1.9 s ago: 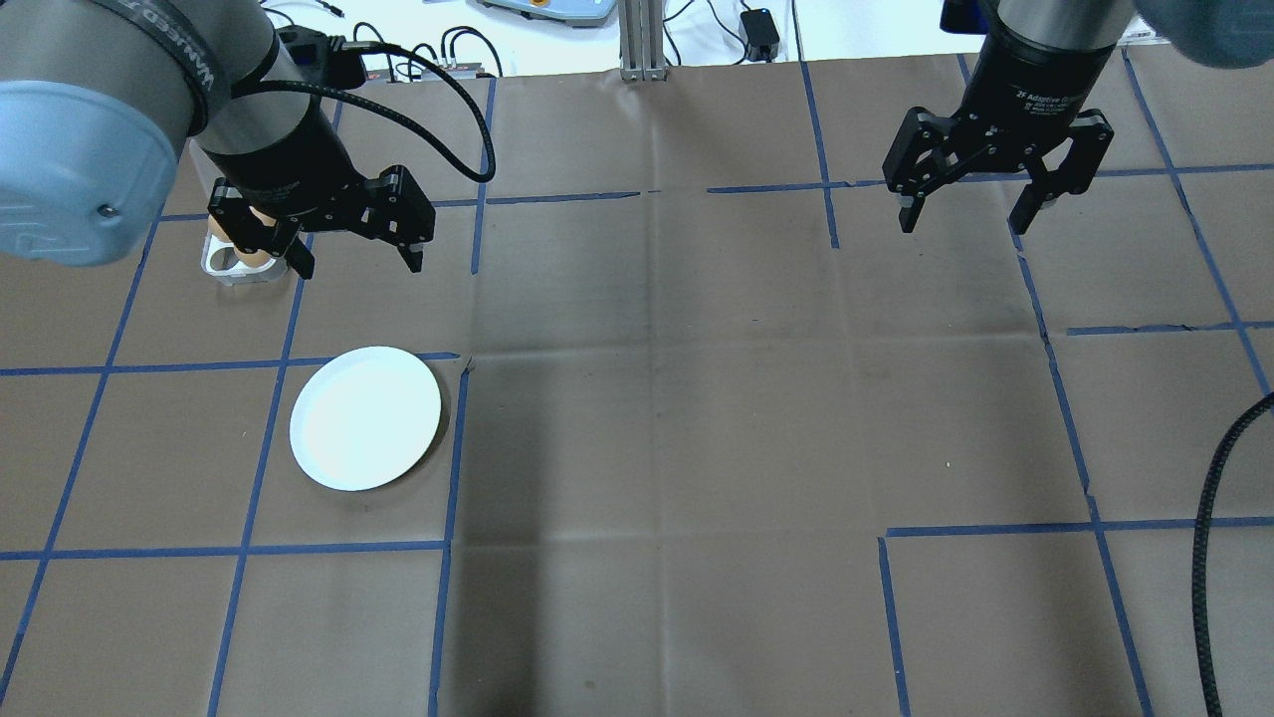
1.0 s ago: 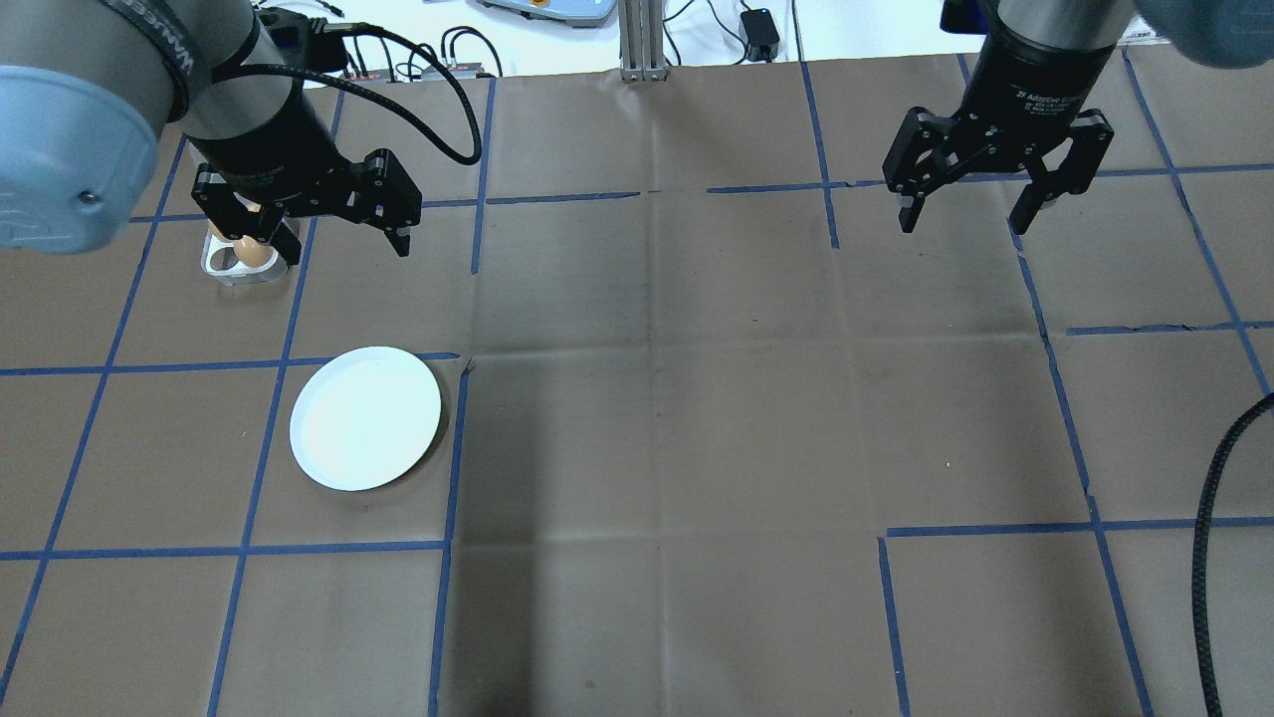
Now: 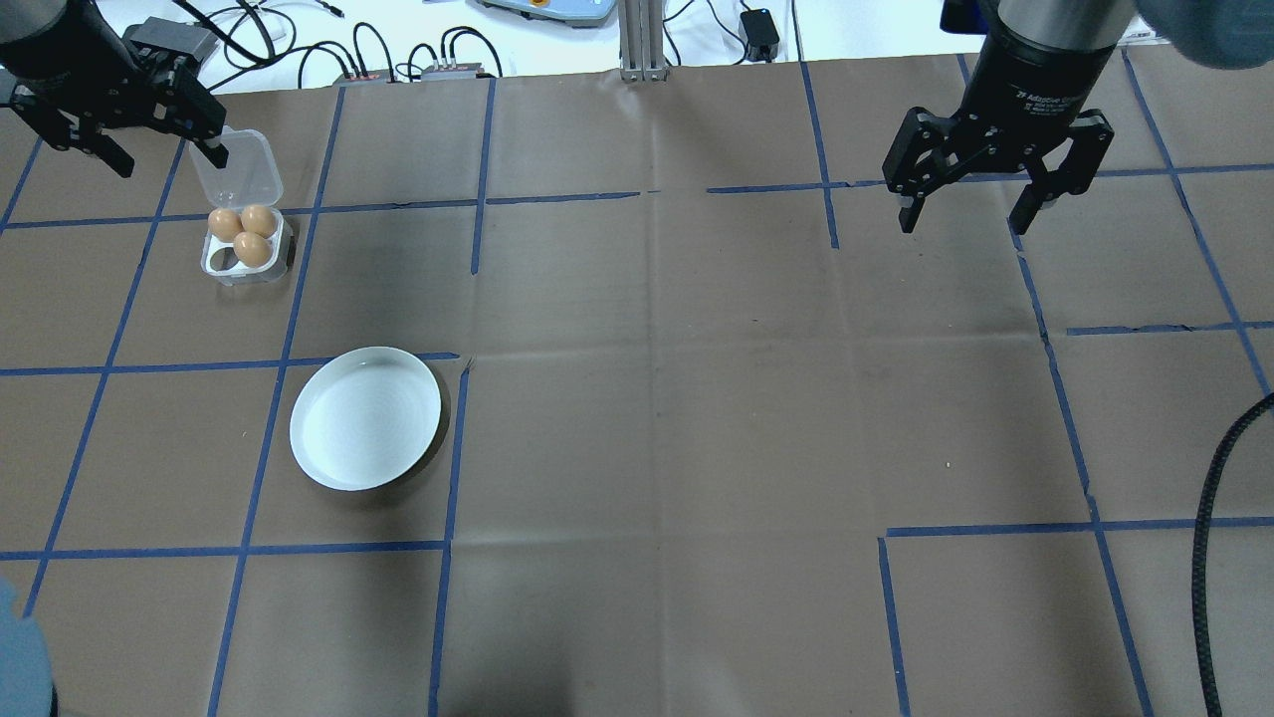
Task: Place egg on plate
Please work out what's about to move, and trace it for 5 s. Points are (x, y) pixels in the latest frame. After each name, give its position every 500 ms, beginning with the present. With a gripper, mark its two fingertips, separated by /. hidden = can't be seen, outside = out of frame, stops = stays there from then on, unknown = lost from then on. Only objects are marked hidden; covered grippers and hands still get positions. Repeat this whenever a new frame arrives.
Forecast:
brown egg: (253, 249) (253, 249) (253, 249) (253, 249) (253, 249) (253, 249) (247, 251) (233, 237) (214, 231) (303, 293) (359, 371)
left gripper: (125, 173)/(221, 165) (128, 192)/(213, 186) (154, 219)/(229, 213) (201, 246)/(269, 242) (213, 252)/(274, 248) (219, 255)/(273, 251) (226, 253)/(265, 251) (209, 239)/(249, 237) (186, 233)/(230, 229) (281, 297)/(325, 291) (332, 375)/(380, 369)

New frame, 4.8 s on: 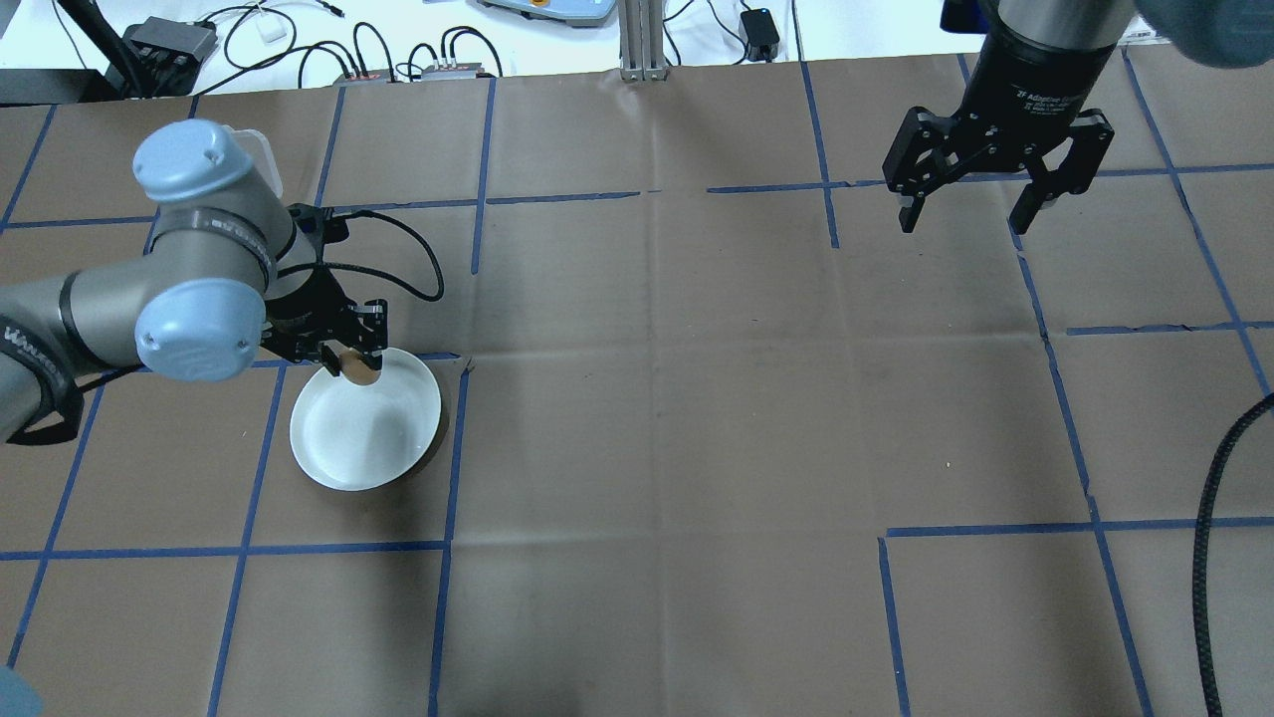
left gripper: (334, 372)/(378, 366) (327, 382)/(383, 375) (297, 369)/(372, 361) (242, 301)/(331, 294) (193, 235)/(279, 236) (145, 204)/(220, 218) (137, 185)/(193, 213) (167, 196)/(198, 222) (192, 208)/(216, 234) (210, 216)/(229, 242) (215, 218)/(230, 241)

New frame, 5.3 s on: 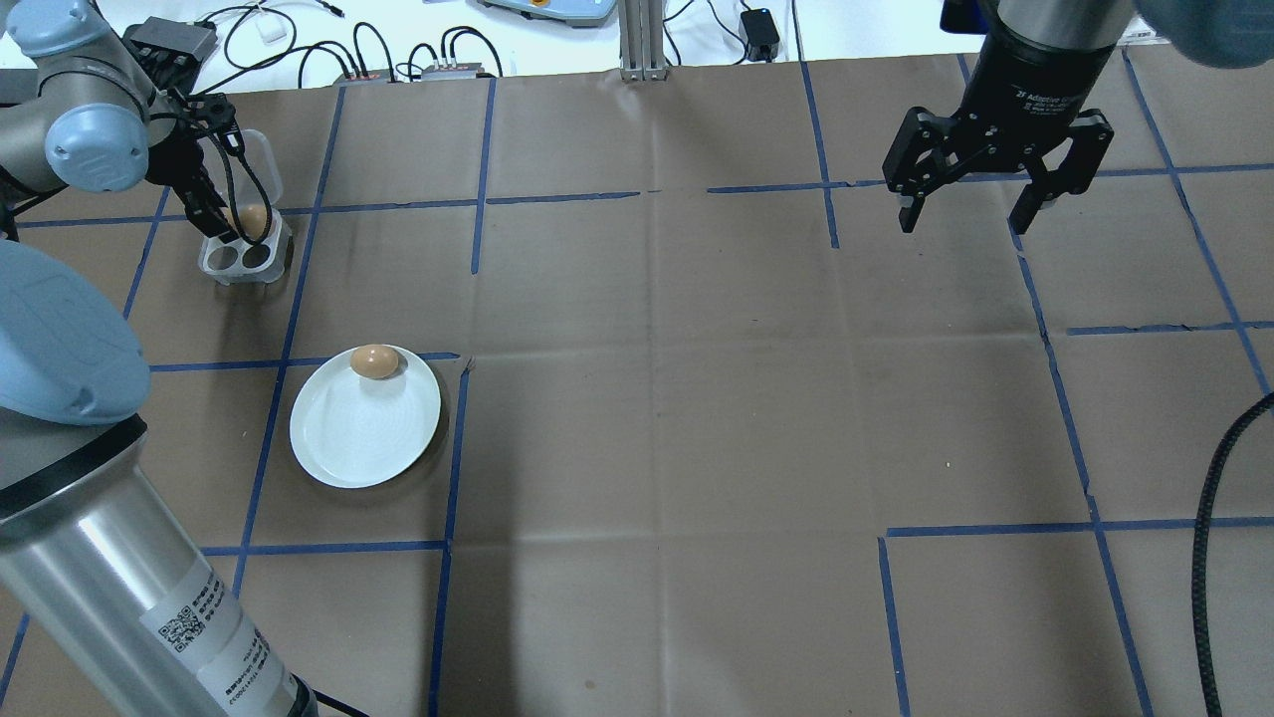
brown egg: (225, 225) (214, 216) (186, 198) (204, 224) (284, 305) (341, 387) (370, 415) (387, 439) (386, 457) stops
left gripper: (217, 219)/(229, 239) (207, 208)/(218, 228) (178, 190)/(196, 209) (190, 214)/(217, 231) (261, 298)/(298, 309) (317, 382)/(357, 389) (329, 406)/(383, 410) (288, 359)/(366, 360) (234, 289)/(322, 280) (192, 216)/(275, 199) (179, 176)/(256, 168)

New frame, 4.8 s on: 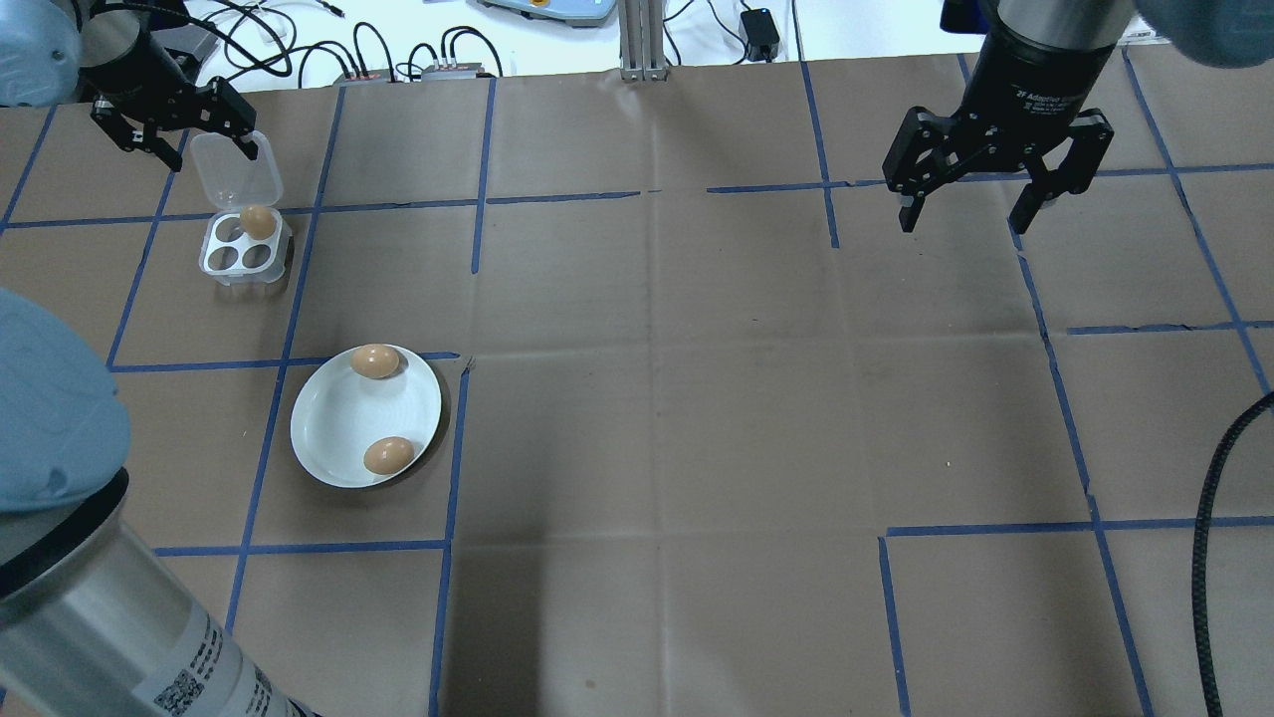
brown egg: (257, 221) (257, 221) (257, 221) (257, 221) (256, 222) (247, 222) (225, 211) (259, 281) (320, 379) (338, 410) (322, 410)
left gripper: (175, 167)/(255, 157) (190, 198)/(260, 191) (201, 215)/(267, 211) (212, 225)/(272, 221) (221, 227)/(272, 223) (226, 224)/(265, 220) (202, 215)/(244, 209) (234, 288)/(279, 280) (296, 387)/(338, 381) (303, 411)/(362, 404) (265, 369)/(346, 360)

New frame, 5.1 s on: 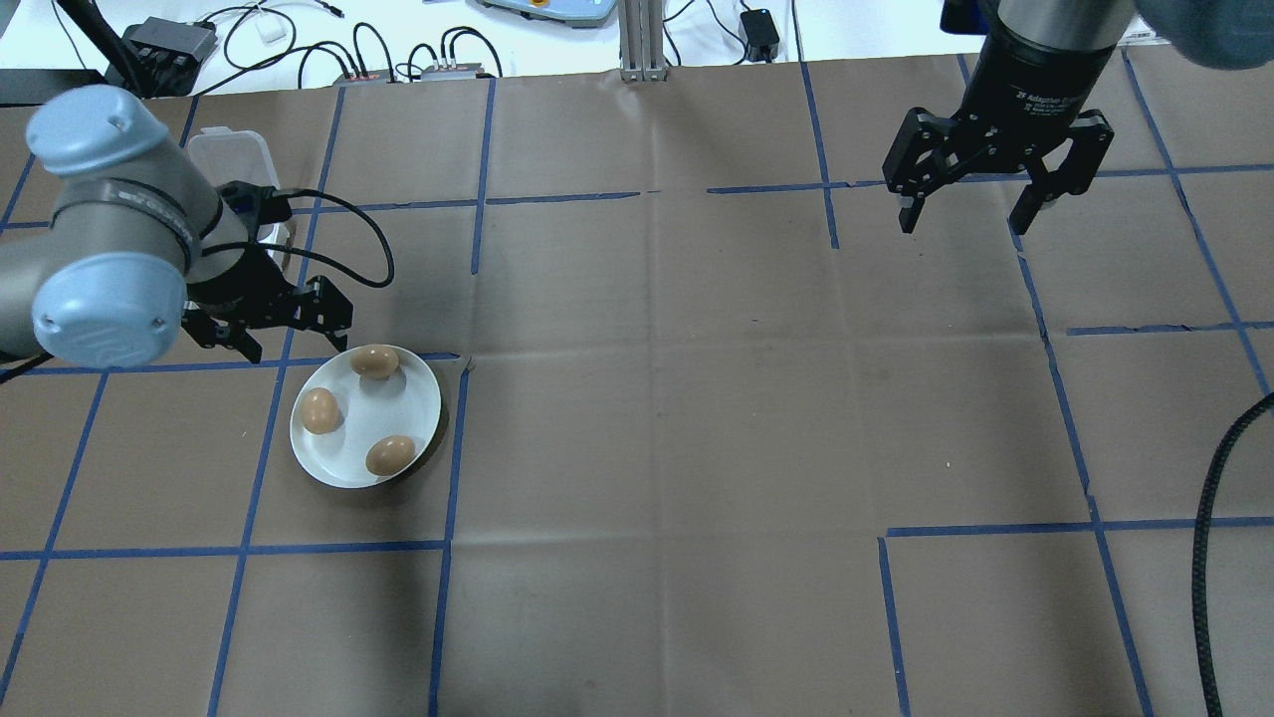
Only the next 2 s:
left gripper: (255, 358)/(342, 349) (261, 274)/(366, 254) (308, 269)/(420, 249) (301, 264)/(414, 249) (297, 261)/(410, 251)

